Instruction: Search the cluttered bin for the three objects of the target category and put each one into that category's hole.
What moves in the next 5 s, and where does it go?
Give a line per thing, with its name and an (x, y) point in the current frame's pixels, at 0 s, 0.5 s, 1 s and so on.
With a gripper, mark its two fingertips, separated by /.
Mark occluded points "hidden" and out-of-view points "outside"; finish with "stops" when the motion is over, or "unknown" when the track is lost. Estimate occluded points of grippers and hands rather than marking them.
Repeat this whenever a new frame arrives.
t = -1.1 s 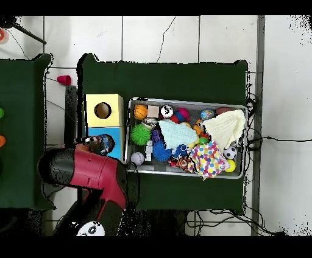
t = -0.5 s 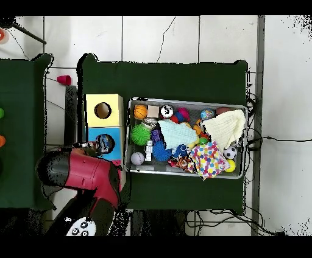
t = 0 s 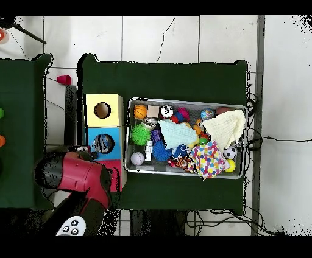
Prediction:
gripper: (98, 155)/(98, 155) (98, 155)/(98, 155) (105, 150)/(105, 150) (109, 140)/(109, 140) (108, 136)/(108, 136) (156, 131)/(156, 131) (212, 123)/(212, 123) (227, 118)/(227, 118) (197, 121)/(198, 122) (186, 125)/(193, 133) (208, 136)/(214, 145)

